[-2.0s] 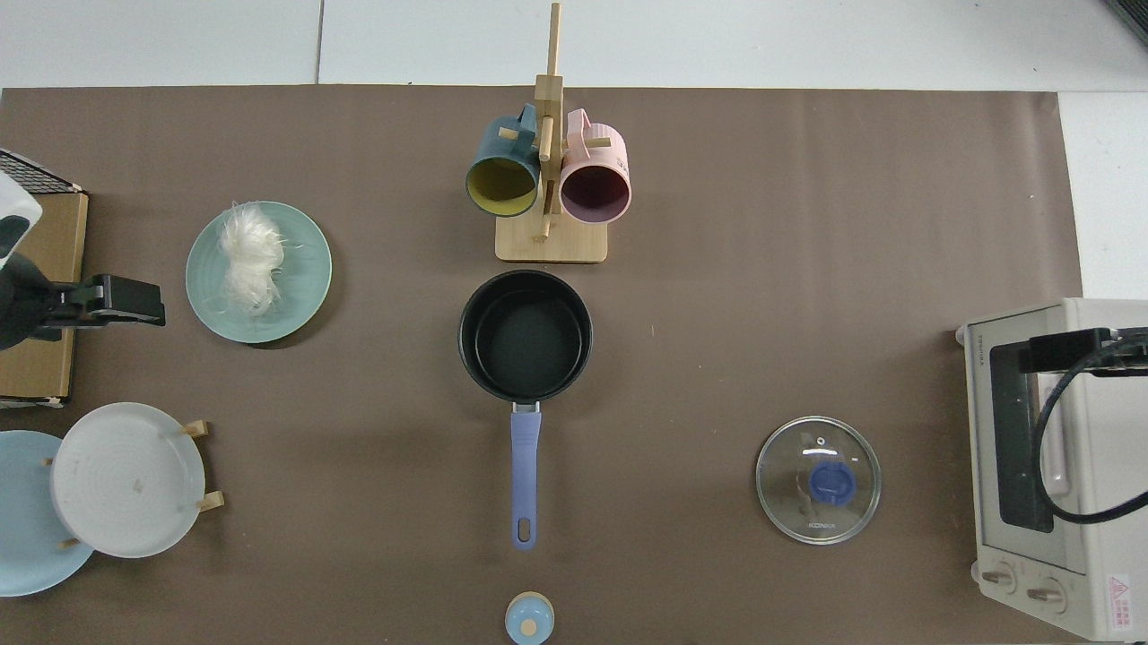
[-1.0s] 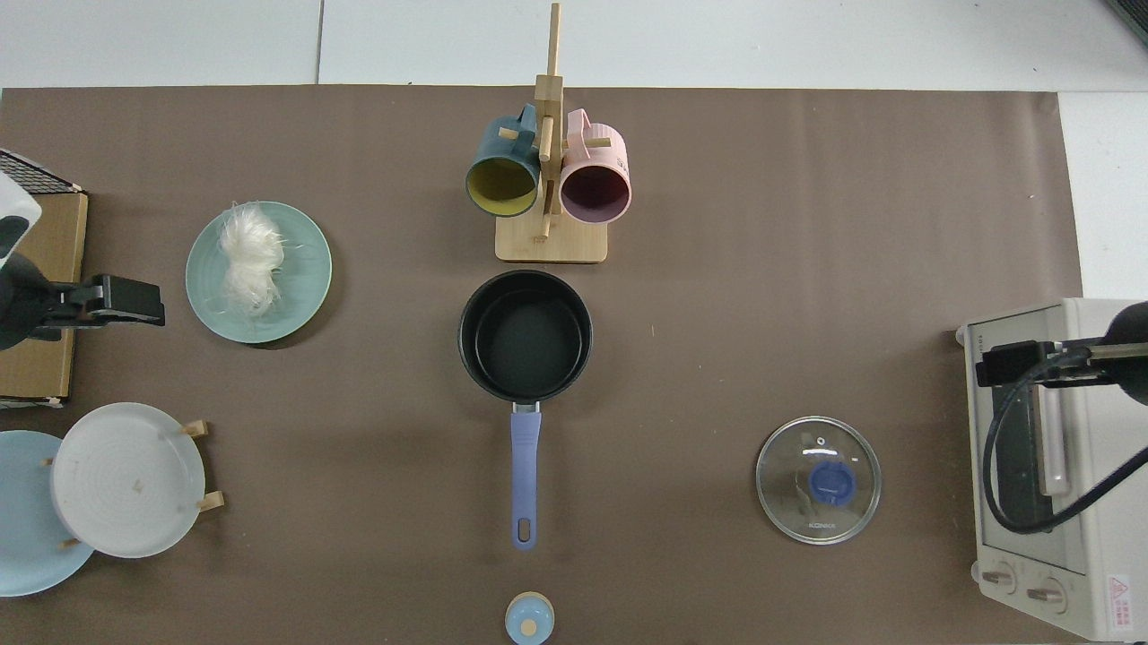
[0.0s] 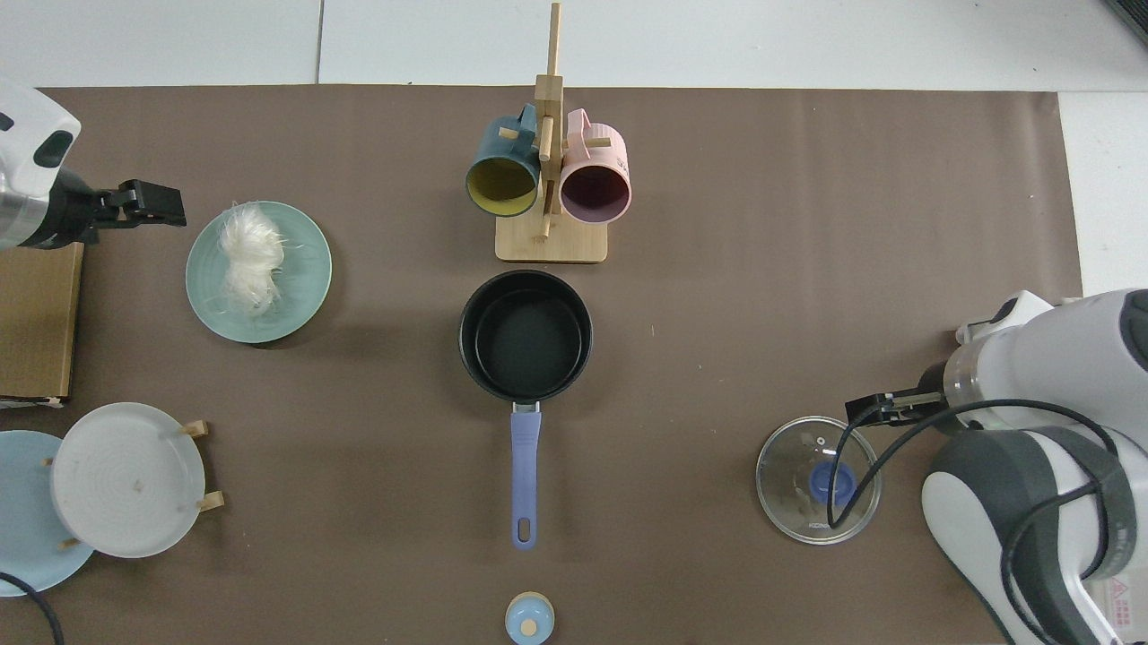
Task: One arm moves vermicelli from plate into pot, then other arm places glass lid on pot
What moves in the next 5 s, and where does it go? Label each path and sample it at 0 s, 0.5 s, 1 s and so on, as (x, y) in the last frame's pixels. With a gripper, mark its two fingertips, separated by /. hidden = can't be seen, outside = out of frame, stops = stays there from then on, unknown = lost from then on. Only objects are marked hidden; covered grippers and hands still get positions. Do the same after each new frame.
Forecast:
white vermicelli bundle: (251, 260) (251, 260) (251, 260) (252, 265) (252, 274) (246, 273) (293, 286) (471, 350) (517, 368) (534, 372) (537, 367)
glass lid with blue knob: (818, 480) (818, 480) (818, 480) (818, 480) (818, 480) (819, 477) (840, 451) (881, 402) (883, 381) stops
robot's left gripper: (181, 216)/(100, 233) (257, 216)/(189, 232) (271, 223)/(206, 235) (288, 230)/(225, 244) (289, 242)/(233, 253) (268, 246)/(234, 253) (321, 239)/(282, 252) (500, 296)/(462, 308) (542, 323)/(507, 333) (560, 334)/(528, 342) (560, 335)/(534, 342)
robot's right gripper: (931, 413)/(858, 420) (894, 429)/(826, 437) (874, 446)/(810, 454) (862, 465)/(800, 474) (855, 475)/(795, 484) (827, 479)/(798, 484) (858, 440)/(826, 445) (903, 386)/(868, 393) (903, 368)/(868, 375) stops

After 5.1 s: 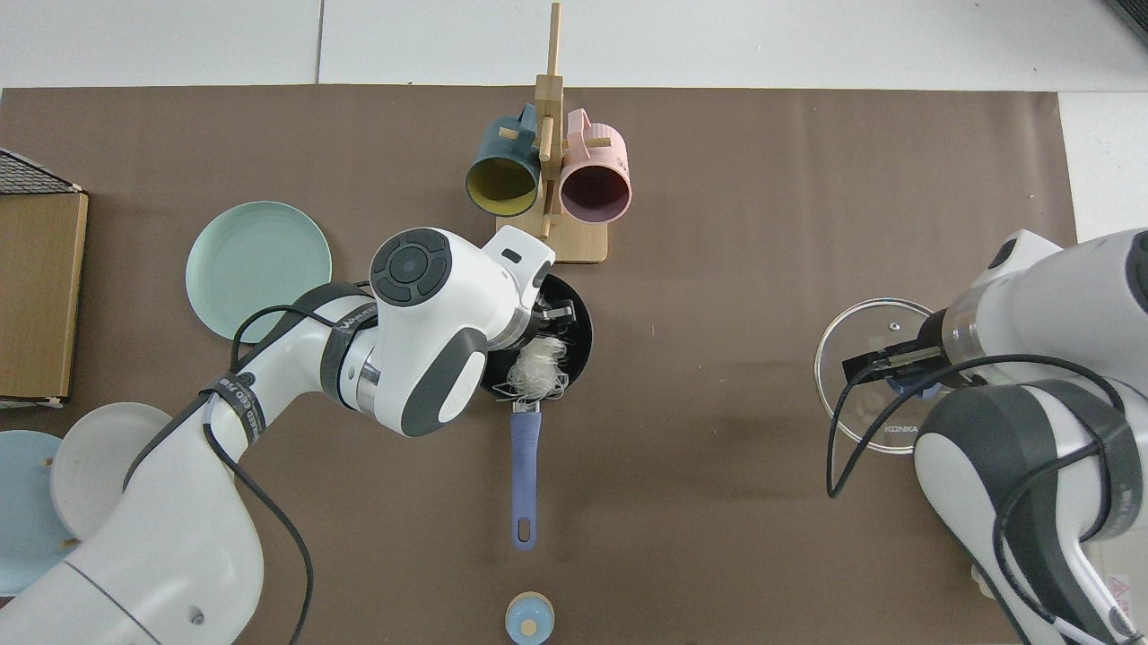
glass lid with blue knob: (890, 376) (878, 376) (786, 377) (611, 393) (545, 369) (526, 346) (526, 338) stops
robot's left gripper: (560, 333)/(530, 341) (530, 295)/(464, 314) (356, 289)/(269, 306) (157, 320)/(58, 323) stops
robot's right gripper: (911, 364)/(875, 371) (910, 364)/(874, 370) (812, 364)/(777, 371) (633, 389)/(597, 390) (540, 358)/(507, 355) (542, 341)/(510, 338) (545, 331)/(514, 327) (544, 328)/(512, 324) (543, 329)/(512, 324) (563, 328)/(504, 320) (570, 323)/(500, 312)

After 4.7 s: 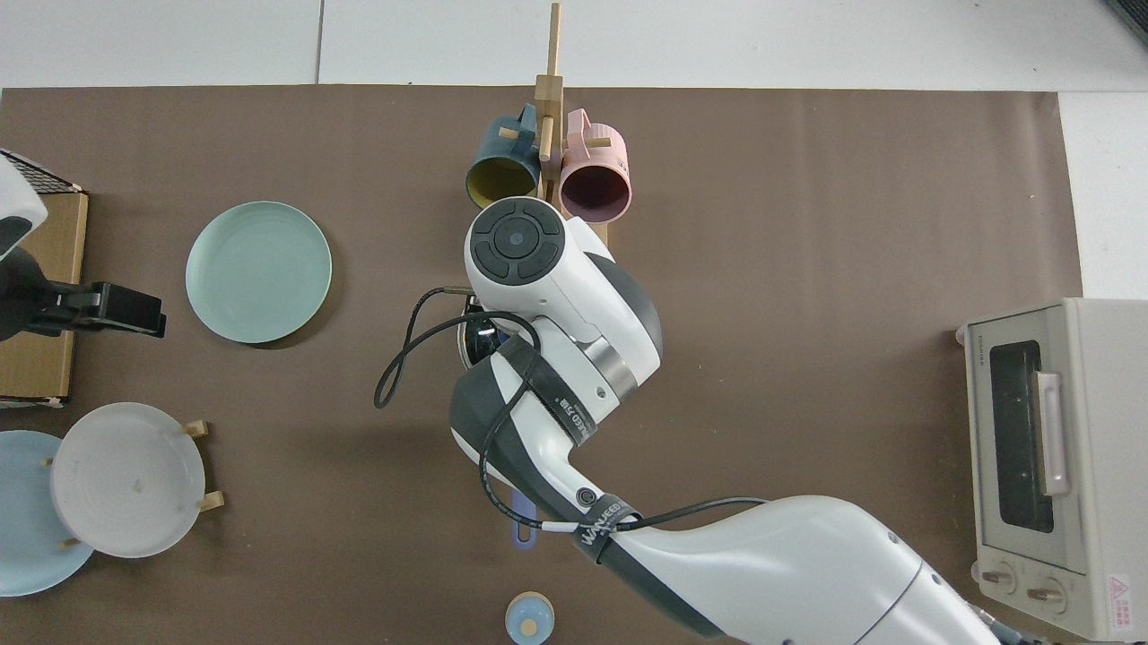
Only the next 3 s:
robot's left gripper: (158, 327)/(61, 327) (158, 327)/(61, 327) (152, 312)/(54, 312) (159, 290)/(63, 289) (158, 304)/(61, 303) stops
robot's right gripper: (569, 329)/(501, 319) (573, 316)/(499, 304) (652, 312)/(568, 299) (837, 324)/(752, 319) (1030, 310)/(947, 313) (1093, 299)/(1004, 297) outside/(1065, 320)

